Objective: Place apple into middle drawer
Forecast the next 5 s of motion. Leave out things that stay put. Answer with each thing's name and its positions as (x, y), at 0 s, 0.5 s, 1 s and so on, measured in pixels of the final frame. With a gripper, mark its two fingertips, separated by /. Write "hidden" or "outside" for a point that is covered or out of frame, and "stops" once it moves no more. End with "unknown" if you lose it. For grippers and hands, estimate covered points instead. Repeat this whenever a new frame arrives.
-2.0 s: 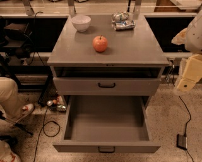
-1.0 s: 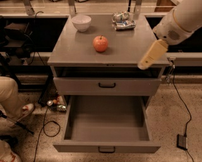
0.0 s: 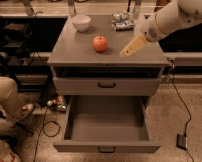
red apple: (100, 44) (100, 44) (100, 44) (100, 44) (100, 44) (99, 44) (96, 45) (99, 46) (111, 45) (125, 57) (131, 75)
robot gripper with yellow fingers: (122, 55)/(142, 30) (110, 56)/(132, 35) (102, 51)/(124, 35) (95, 48)/(116, 34) (89, 48)/(109, 35) (86, 48)/(103, 37) (88, 47)/(94, 41) (92, 47)/(98, 42) (104, 47)/(110, 40) (117, 59)/(123, 51) (122, 77)/(127, 69)

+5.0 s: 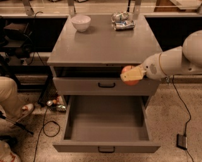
red apple: (131, 75) (130, 80) (130, 82) (125, 93) (119, 104) (115, 112) (111, 112) (107, 114) (104, 116) (101, 117) (96, 118)
robot gripper with yellow fingers: (122, 77)/(127, 69) (121, 82)/(127, 74) (121, 84)/(127, 76) (117, 95)/(122, 87) (113, 106)/(118, 98) (109, 114)/(114, 106) (106, 115)/(112, 106) (101, 117)/(108, 108) (98, 120)/(106, 111) (97, 121)/(104, 111) (92, 123)/(98, 111)

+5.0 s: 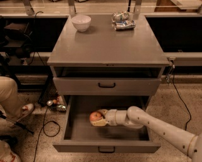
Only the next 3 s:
red apple: (96, 118) (90, 120) (86, 121) (83, 122) stops
robot gripper with yellow fingers: (92, 123)/(98, 111) (86, 126)/(91, 113) (82, 128)/(86, 115) (80, 128)/(84, 115) (79, 128)/(83, 115) (80, 129)/(86, 113) (82, 131)/(92, 108)

